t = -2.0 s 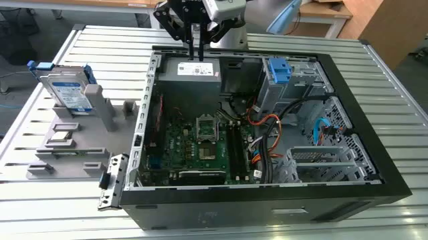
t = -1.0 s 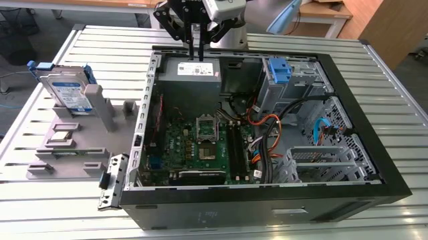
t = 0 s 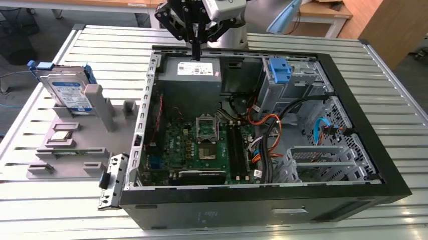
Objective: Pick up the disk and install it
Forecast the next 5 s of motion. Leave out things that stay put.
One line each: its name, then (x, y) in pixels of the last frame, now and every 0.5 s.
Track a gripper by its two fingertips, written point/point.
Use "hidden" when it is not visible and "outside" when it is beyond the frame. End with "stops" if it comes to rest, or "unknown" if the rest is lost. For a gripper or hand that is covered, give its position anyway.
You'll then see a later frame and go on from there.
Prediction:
gripper: (196, 61)/(196, 61) (196, 61)/(196, 61) (196, 61)/(196, 61) (195, 61)/(195, 61) (192, 61)/(191, 61) (189, 61)/(189, 61) (189, 61)/(189, 61) (188, 61)/(188, 61) (186, 61)/(186, 61) stops

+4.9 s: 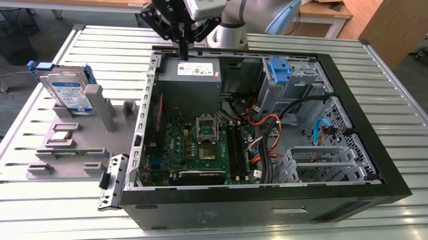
gripper: (184, 61)/(184, 61) (182, 61)/(182, 61) (181, 61)/(181, 61) (179, 61)/(179, 61) (178, 61)/(178, 61) (178, 61)/(178, 61) stops

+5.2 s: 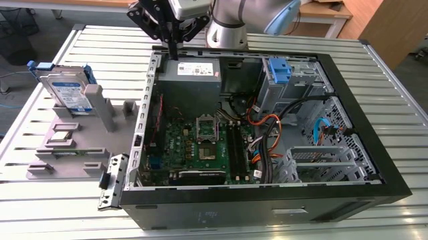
gripper: (174, 61)/(174, 61) (173, 61)/(173, 61) (173, 61)/(173, 61) (172, 61)/(172, 61) (170, 61)/(169, 61) (169, 61)/(169, 61) (168, 61)/(168, 61) (165, 61)/(164, 61) (159, 61)/(159, 61) (153, 61)/(152, 61) (145, 61)/(145, 61)

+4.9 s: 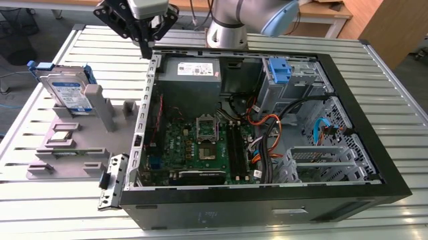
gripper: (147, 61)/(146, 61) (139, 61)/(139, 61) (132, 61)/(132, 61) (125, 61)/(125, 61) (119, 61)/(119, 61) (113, 61)/(113, 61) (107, 61)/(107, 61) (100, 62)/(100, 62) (94, 62)/(94, 62) (88, 62)/(88, 62) (82, 62)/(82, 62)

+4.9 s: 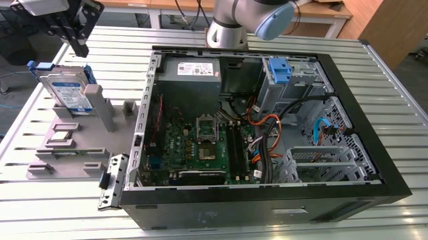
gripper: (83, 62)/(83, 62) (78, 62)/(78, 62) (72, 62)/(72, 62) (66, 62)/(65, 62) (58, 62)/(58, 62) (49, 62)/(49, 62) (41, 62)/(41, 62) (34, 62)/(34, 62) (32, 62)/(32, 62) (33, 62)/(33, 62) (36, 61)/(36, 61)

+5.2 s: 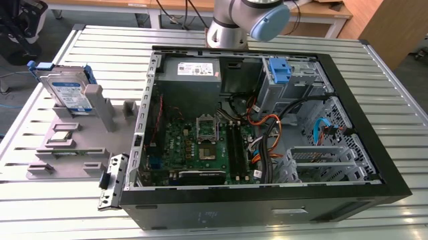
gripper: (37, 62)/(37, 62) (41, 64)/(41, 64) (46, 65)/(46, 65) (49, 65)/(49, 65) (50, 65)/(50, 65) (51, 66)/(51, 66) (53, 67)/(53, 67) (55, 67)/(54, 67) stops

